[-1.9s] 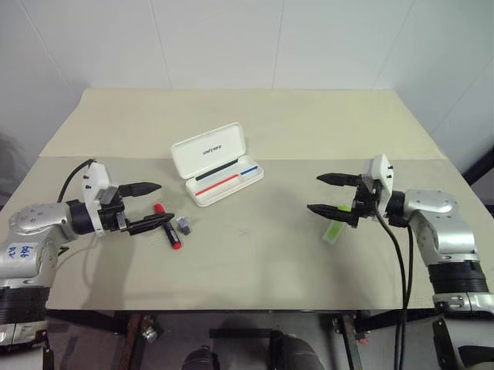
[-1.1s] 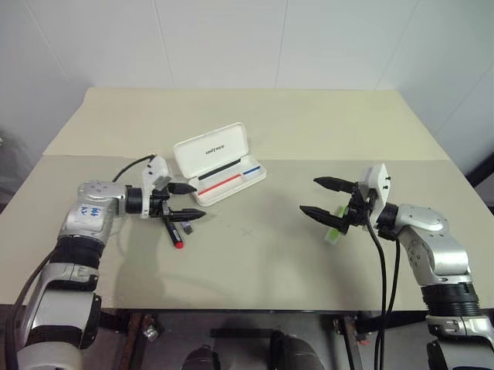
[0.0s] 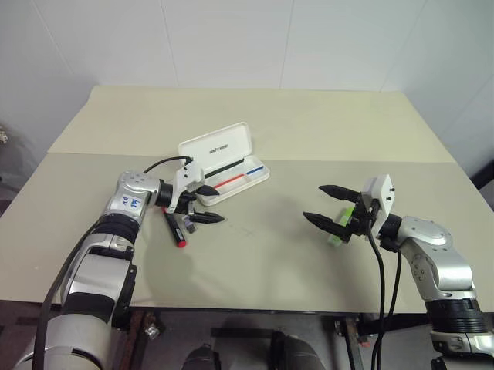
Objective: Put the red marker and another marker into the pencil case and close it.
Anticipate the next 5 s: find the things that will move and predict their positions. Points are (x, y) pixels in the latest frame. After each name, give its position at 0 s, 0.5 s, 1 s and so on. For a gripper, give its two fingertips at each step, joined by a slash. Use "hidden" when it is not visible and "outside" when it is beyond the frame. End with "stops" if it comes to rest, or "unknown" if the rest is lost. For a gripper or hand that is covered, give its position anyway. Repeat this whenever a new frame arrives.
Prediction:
white pencil case: (222, 164) (222, 164) (225, 166) (234, 165) (246, 168) (258, 197) (265, 211) (267, 209) (266, 210) stops
left gripper: (219, 193)/(225, 219) (225, 194)/(231, 220) (222, 196)/(225, 204) (221, 196)/(223, 202) (225, 201)/(227, 207) (232, 229)/(234, 235) (237, 239)/(236, 250) (243, 231)/(238, 261) (241, 236)/(240, 269) (240, 241)/(241, 277) (234, 241)/(240, 278)
right gripper: (319, 187)/(303, 213) (320, 186)/(303, 211) (322, 185)/(308, 212) (328, 183)/(316, 212) (332, 188)/(321, 218) (343, 195)/(332, 226) (348, 203)/(338, 236) (346, 197)/(336, 230) (329, 202)/(321, 235) (313, 208)/(306, 239) (300, 213)/(296, 244)

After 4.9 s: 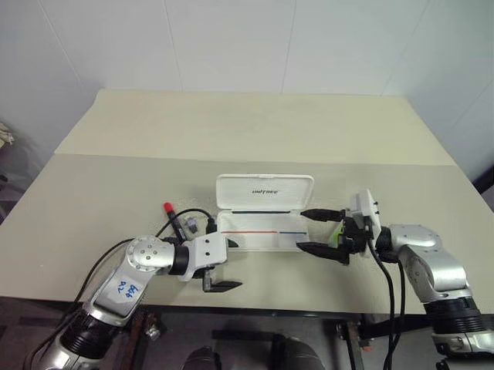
red and black marker: (174, 225) (174, 225) (174, 225) (174, 225) (174, 225) (174, 225) (174, 225) (169, 226) (146, 207) (186, 195) (242, 193)
left gripper: (239, 246)/(242, 284) (214, 223)/(229, 253) (190, 200)/(215, 222) (154, 187)/(191, 195) (153, 195)/(188, 198) (151, 202)/(185, 200) (155, 209)/(183, 206) (163, 214)/(176, 212) (143, 195)/(153, 193) (193, 184)/(200, 187) (258, 183)/(262, 192)
right gripper: (299, 214)/(296, 244) (303, 210)/(300, 240) (307, 206)/(304, 237) (313, 200)/(310, 230) (320, 197)/(316, 227) (326, 194)/(321, 224) (330, 193)/(324, 223) (330, 193)/(324, 222) (331, 191)/(324, 221) (337, 191)/(329, 221) (348, 193)/(338, 224)

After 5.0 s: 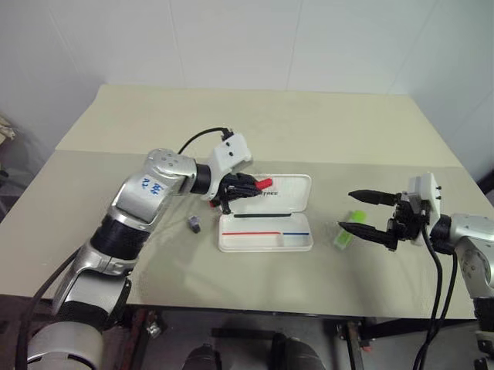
red and black marker: (242, 193) (256, 203) (261, 212) (258, 219) (255, 222) stops
green highlighter: (349, 229) (349, 229) (349, 229) (349, 229) (346, 228) (343, 227) (343, 227) (343, 227) (343, 227) (343, 226) (337, 218)
left gripper: (258, 183)/(262, 192) (272, 195)/(276, 204) (277, 202)/(281, 215) (277, 205)/(281, 227) (274, 205)/(280, 233) (260, 208)/(267, 243) (236, 208)/(243, 248) (211, 203)/(218, 247) (209, 203)/(216, 246) (207, 201)/(215, 244) (204, 200)/(213, 243)
right gripper: (348, 193)/(338, 224) (345, 198)/(340, 233) (343, 200)/(339, 237) (341, 201)/(336, 237) (339, 204)/(329, 236) (342, 203)/(322, 225) (348, 205)/(323, 218) (354, 211)/(326, 217) (356, 217)/(326, 216) (354, 222)/(329, 219) (341, 214)/(328, 218)

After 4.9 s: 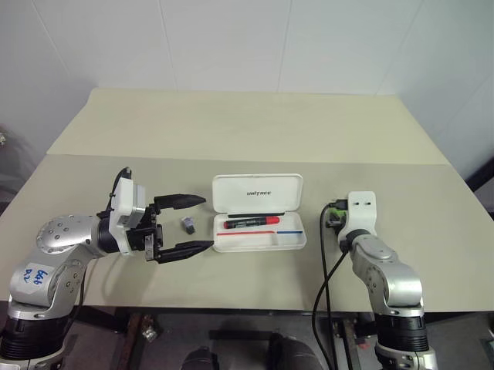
green highlighter: (343, 224) (314, 193) (280, 183) (239, 233) (232, 242) (235, 240) (237, 242) (239, 244) (239, 244) (245, 242) (247, 241)
small purple-grey eraser: (191, 225) (186, 227) (181, 229) (181, 229) (181, 229) (181, 229) (181, 229) (181, 229) (181, 229) (186, 227) (188, 225)
left gripper: (206, 200)/(215, 243) (195, 200)/(205, 243) (182, 204)/(192, 247) (166, 219)/(175, 261) (160, 223)/(171, 264) (159, 222)/(172, 263) (156, 217)/(175, 252) (153, 212)/(178, 240) (155, 213)/(188, 224) (172, 220)/(206, 228) (176, 223)/(202, 228)
right gripper: (348, 221)/(335, 224) (312, 185)/(301, 194) (269, 172)/(262, 187) (224, 224)/(225, 242) (220, 232)/(218, 250) (223, 227)/(222, 247) (229, 216)/(231, 247) (235, 206)/(239, 247) (267, 200)/(268, 237) (285, 189)/(284, 224) (294, 184)/(291, 218)

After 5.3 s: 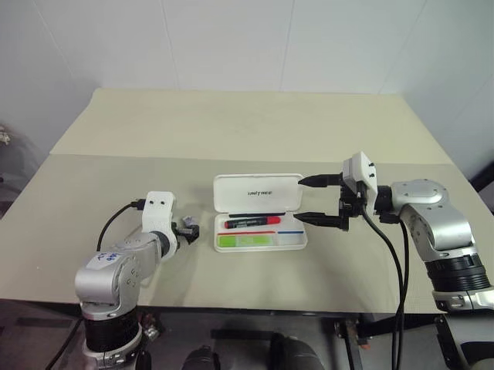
small purple-grey eraser: (189, 224) (184, 217) (182, 203) (216, 168) (271, 203) (290, 220) (296, 227) (294, 235) (293, 240) stops
left gripper: (176, 224)/(197, 227) (177, 216)/(187, 220) (177, 204)/(185, 207) (211, 167)/(217, 176) (265, 200)/(269, 210) (285, 216)/(288, 225) (292, 221)/(295, 232) (293, 223)/(297, 239) (295, 223)/(299, 247) (260, 201)/(269, 230) (226, 179)/(238, 213)
right gripper: (298, 182)/(293, 216) (299, 182)/(294, 214) (301, 180)/(295, 212) (320, 180)/(312, 210) (339, 191)/(332, 222) (347, 198)/(339, 231) (346, 199)/(335, 230) (347, 200)/(335, 230) (347, 200)/(335, 230) (341, 198)/(330, 228) (335, 195)/(325, 225)

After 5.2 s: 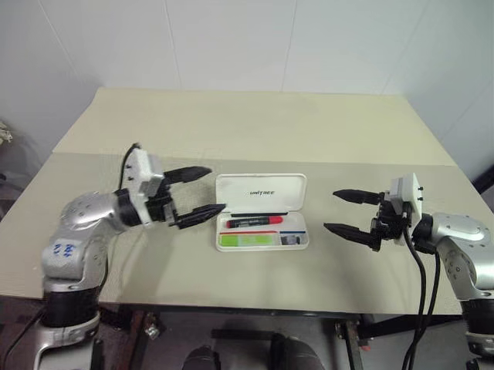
white pencil case: (262, 213) (262, 213) (262, 213) (261, 213) (260, 217) (262, 226) (262, 231) stops
left gripper: (212, 170)/(226, 206) (197, 168)/(208, 191) (196, 161)/(202, 173) (202, 159)/(204, 162) (232, 178)/(233, 181) (231, 201)/(231, 205) (235, 217)/(234, 220) (241, 216)/(240, 220) (247, 216)/(246, 220) (245, 208)/(244, 212) (244, 195)/(243, 198)
right gripper: (333, 193)/(323, 224) (332, 190)/(323, 221) (331, 189)/(323, 220) (332, 188)/(323, 220) (336, 188)/(328, 219) (348, 176)/(342, 208) (350, 163)/(344, 194) (345, 162)/(338, 193) (341, 161)/(332, 191) (337, 160)/(327, 189) (334, 160)/(323, 189)

